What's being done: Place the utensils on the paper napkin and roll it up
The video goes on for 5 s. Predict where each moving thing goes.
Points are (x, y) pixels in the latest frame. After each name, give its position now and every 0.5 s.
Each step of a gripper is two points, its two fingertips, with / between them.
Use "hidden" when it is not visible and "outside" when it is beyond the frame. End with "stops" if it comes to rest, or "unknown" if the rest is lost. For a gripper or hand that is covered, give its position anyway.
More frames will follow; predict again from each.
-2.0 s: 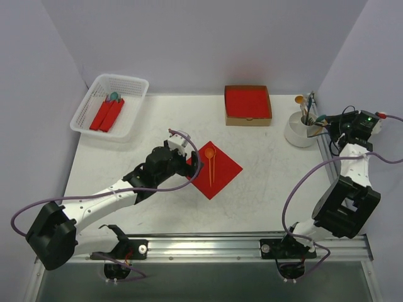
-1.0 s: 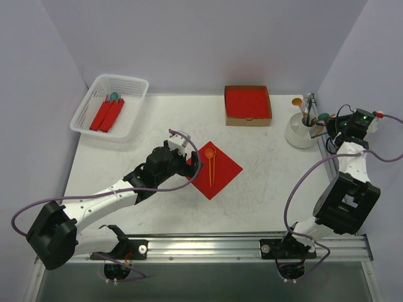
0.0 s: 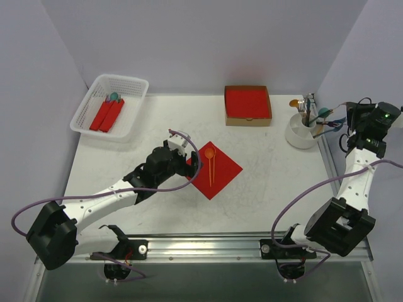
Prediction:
gold fork with dark handle: (327, 113) (304, 103) (234, 127) (211, 157) (206, 162) (203, 162) (206, 145) (209, 155) (209, 161) stops
robot's left gripper: (185, 155)/(202, 163) (182, 157)/(199, 165) (187, 157)/(201, 171) (196, 159)/(206, 174) (198, 162)/(206, 175) (203, 168)/(204, 170) (208, 161)/(209, 161) (211, 169)/(213, 169) (211, 172)/(213, 172) stops
robot's right gripper: (349, 103)/(349, 106) (331, 92)/(332, 94) (238, 113)/(240, 114) (215, 144)/(217, 145) (208, 152)/(210, 152) (205, 152)/(207, 152) (226, 130)/(236, 133) (236, 141)/(247, 144) (236, 149)/(246, 151) (236, 151)/(246, 153) (237, 153)/(246, 155)

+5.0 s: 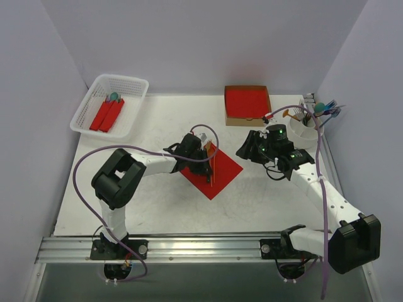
gold fork with dark handle: (208, 161) (213, 162) (212, 162) (214, 158) (206, 155) (199, 155) (198, 156) (205, 157) (209, 159) stops
robot's left gripper: (209, 173)/(212, 173) (209, 173)/(212, 173) (210, 173)/(211, 173) (211, 169)/(213, 168) (204, 165)/(206, 165) (198, 165)/(200, 165) (197, 166)/(199, 166) (204, 168)/(206, 168) (207, 170)/(209, 170) stops
robot's right gripper: (237, 153)/(246, 155) (237, 154)/(246, 156) (238, 153)/(247, 156) (238, 153)/(247, 155) (238, 160)/(240, 160) (235, 165)/(236, 165) (237, 173)/(239, 174) stops

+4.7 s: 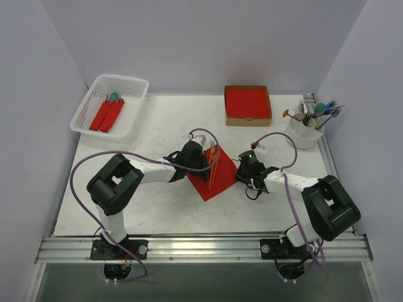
robot's left gripper: (208, 172)/(209, 172) (207, 172)/(209, 172) (206, 172)/(210, 172) (205, 168)/(210, 168) (200, 163)/(206, 164) (195, 167)/(196, 167) (195, 167)/(195, 167) (193, 163)/(193, 163) (186, 154)/(189, 154) (141, 161)/(156, 153) (139, 156)/(153, 149)
robot's right gripper: (236, 175)/(237, 176) (236, 175)/(237, 176) (236, 175)/(238, 175) (236, 174)/(238, 175) (233, 162)/(236, 163) (235, 172)/(237, 172) (235, 177)/(237, 177) (229, 187)/(231, 187) (214, 179)/(220, 178) (185, 193)/(194, 187) (185, 196)/(192, 190)

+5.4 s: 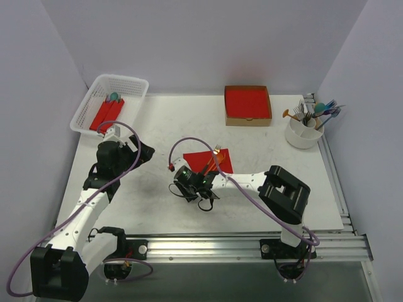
robot's left gripper: (138, 157)/(153, 149) (138, 158)/(153, 150) (144, 160)/(159, 153) (149, 162)/(165, 157) (155, 166)/(172, 163) (164, 172)/(181, 171) (168, 174)/(187, 175) (171, 172)/(189, 174) (171, 173)/(188, 174) (176, 175)/(190, 177) (181, 175)/(193, 176)
robot's right gripper: (187, 195)/(191, 191) (188, 194)/(189, 192) (187, 192)/(188, 190) (188, 181)/(190, 180) (193, 178)/(195, 177) (197, 179)/(199, 178) (198, 176)/(201, 175) (198, 176)/(202, 174) (200, 175)/(204, 173) stops

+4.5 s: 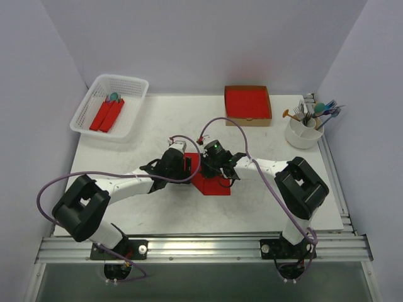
robot's left gripper: (177, 175)/(190, 177) (181, 175)/(193, 177) (184, 174)/(196, 175) (184, 174)/(196, 175) (184, 174)/(196, 175) (185, 173)/(193, 174) (190, 173)/(190, 173) (191, 169)/(191, 169) (190, 173)/(190, 173) stops

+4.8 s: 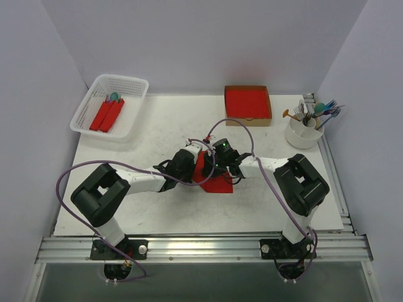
robot's right gripper: (203, 174)/(205, 174) (203, 174)/(205, 174) (203, 175)/(205, 174) (203, 175)/(205, 174) (203, 175)/(205, 174) (203, 175)/(205, 174) (203, 175)/(205, 174) (202, 172)/(204, 172) (196, 178)/(198, 177) (197, 183)/(199, 183) (197, 184)/(199, 183)

